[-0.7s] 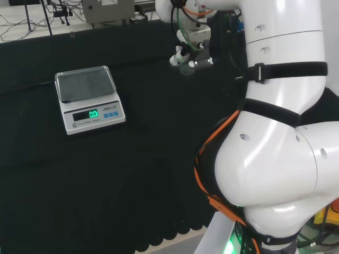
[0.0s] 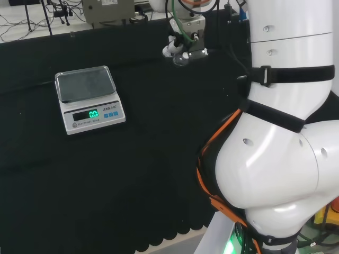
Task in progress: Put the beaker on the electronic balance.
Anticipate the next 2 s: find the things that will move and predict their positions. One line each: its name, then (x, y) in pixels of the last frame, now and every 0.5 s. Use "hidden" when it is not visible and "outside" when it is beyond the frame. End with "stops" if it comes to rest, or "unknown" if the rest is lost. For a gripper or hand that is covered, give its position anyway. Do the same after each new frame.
clear glass beaker: (182, 55) (153, 57) (114, 68) (96, 77) (93, 81)
robot's hand: (172, 49) (140, 51) (100, 64) (81, 73) (78, 71)

